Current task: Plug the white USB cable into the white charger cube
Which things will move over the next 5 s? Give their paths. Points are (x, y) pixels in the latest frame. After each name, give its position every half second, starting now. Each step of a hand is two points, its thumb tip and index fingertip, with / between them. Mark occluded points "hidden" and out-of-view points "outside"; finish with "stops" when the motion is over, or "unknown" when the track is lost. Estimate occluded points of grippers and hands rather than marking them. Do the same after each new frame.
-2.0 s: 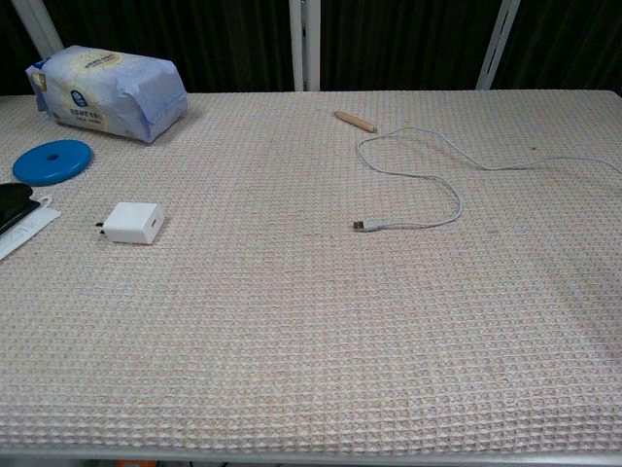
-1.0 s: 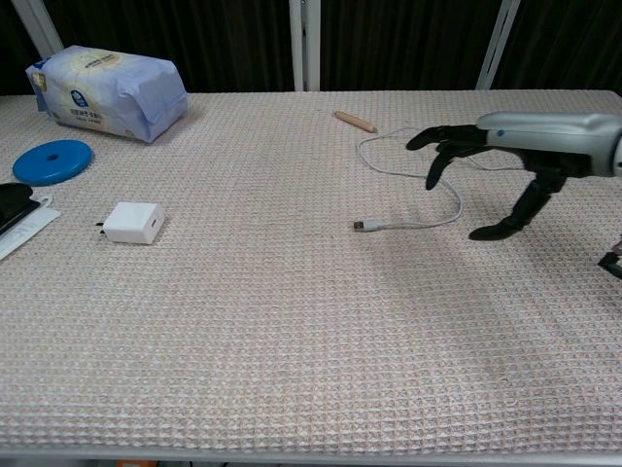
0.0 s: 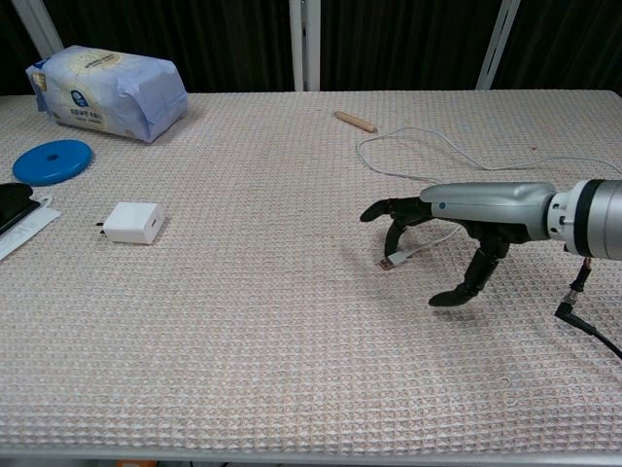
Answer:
white USB cable: (451, 186) (452, 187) (452, 187) (452, 187) (452, 187) (452, 187) (453, 185) (464, 162) (477, 145) (478, 149) (480, 151)
left robot hand: outside outside outside outside outside outside outside outside (97, 206)/(132, 141) (111, 240)/(129, 198) (125, 240)/(135, 204)
right robot hand: (431, 302)/(389, 256) (426, 276)/(388, 245) (419, 264)/(389, 243) (418, 268)/(395, 254) (415, 265)/(396, 253) (412, 265)/(398, 256) (413, 258)/(399, 250) (460, 184)/(447, 173) (510, 96)/(501, 82) (515, 110)/(505, 96) (517, 118)/(507, 103)

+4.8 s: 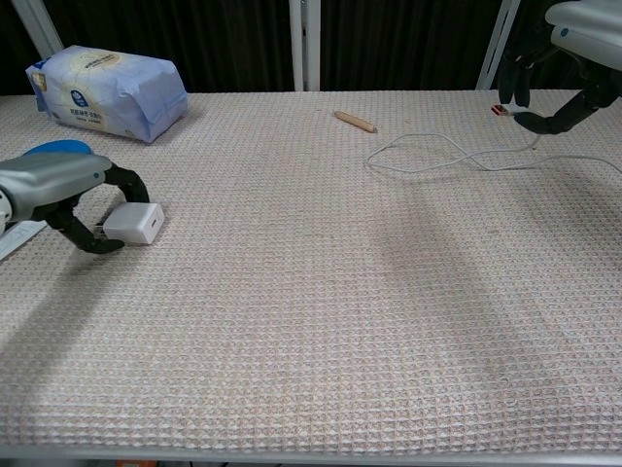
white USB cable: (479, 151) (480, 152) (461, 156) (442, 155) (426, 151) (419, 151) (416, 150) stops
white charger cube: (133, 223) (136, 221) (172, 181) (207, 147) (232, 125) (240, 119) (247, 117) (248, 117) (246, 115) (245, 118) (242, 120)
left robot hand: (122, 243)/(134, 204) (129, 235)/(135, 202) (168, 197)/(170, 162) (205, 163)/(204, 128) (230, 141)/(226, 106) (237, 135)/(233, 98) (245, 133)/(238, 97) (245, 132)/(239, 96) (245, 130)/(238, 95) (244, 134)/(238, 98) (241, 137)/(236, 100)
right robot hand: (515, 117)/(505, 102) (519, 120)/(509, 105) (453, 132)/(444, 118) (382, 138)/(374, 124) (325, 136)/(320, 123) (305, 136)/(302, 123) (295, 132)/(293, 119) (290, 128)/(287, 115) (288, 127)/(285, 113) (286, 128)/(283, 114) (283, 127)/(280, 114)

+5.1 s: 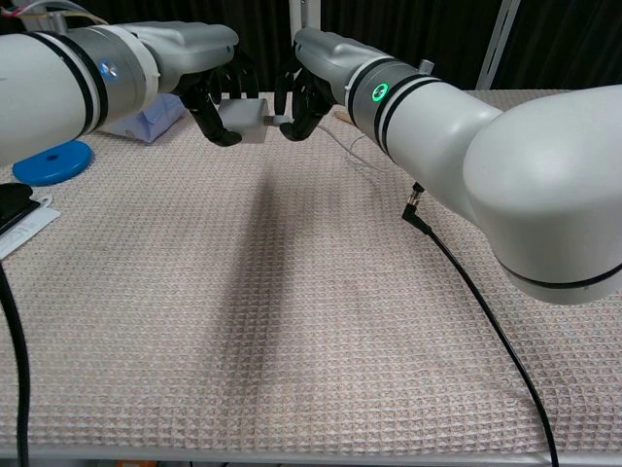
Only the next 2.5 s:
white USB cable: (411, 148) (409, 148) (408, 148) (401, 155) (396, 171) (396, 174)
white charger cube: (241, 121) (243, 121) (238, 122) (220, 141) (226, 186) (229, 195)
left robot hand: (240, 137)/(235, 100) (242, 138)/(238, 100) (238, 139)/(233, 102) (219, 157)/(217, 123) (175, 165)/(181, 121) outside
right robot hand: (282, 126)/(279, 114) (276, 127)/(274, 115) (286, 144)/(288, 107) (325, 146)/(326, 79) (443, 126)/(437, 46) outside

